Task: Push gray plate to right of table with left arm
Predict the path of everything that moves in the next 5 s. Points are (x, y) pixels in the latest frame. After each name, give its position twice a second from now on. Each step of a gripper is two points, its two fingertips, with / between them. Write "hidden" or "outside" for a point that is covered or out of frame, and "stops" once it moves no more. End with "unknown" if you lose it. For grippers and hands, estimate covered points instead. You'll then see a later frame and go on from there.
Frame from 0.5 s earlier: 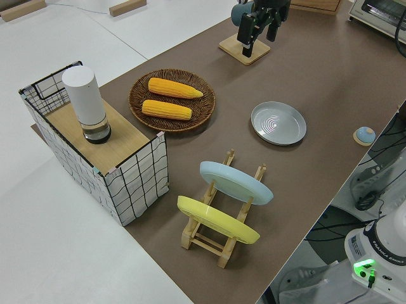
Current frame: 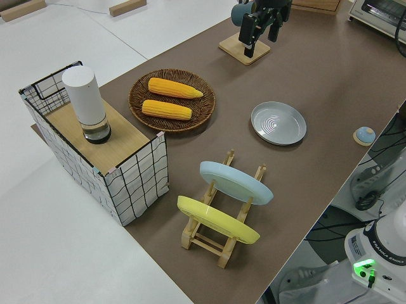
gray plate: (278, 123) (278, 123) (278, 123) (278, 123) (278, 123) (278, 123) (278, 123) (278, 123) (280, 122) (281, 120) (301, 102)
black robot gripper: (249, 56)/(272, 41) (251, 66)/(274, 50) (253, 77)/(275, 60) (255, 96)/(276, 79) (256, 126)/(276, 109) (258, 136)/(276, 120) (260, 145)/(276, 130) (262, 143)/(269, 137) (264, 140)/(268, 137) (266, 138)/(269, 135) (288, 118)/(291, 115)

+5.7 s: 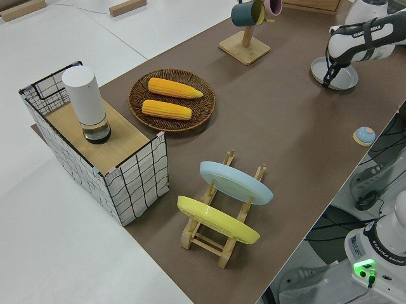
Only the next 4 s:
gray plate: (334, 73) (338, 71) (342, 68) (346, 67) stops
black robot gripper: (325, 86)/(327, 83) (328, 85)/(333, 79) (330, 83)/(338, 74) (328, 82)/(339, 70) (307, 79)/(320, 66) (292, 73)/(306, 60) (281, 65)/(297, 51) (271, 56)/(288, 42) (261, 45)/(283, 30)

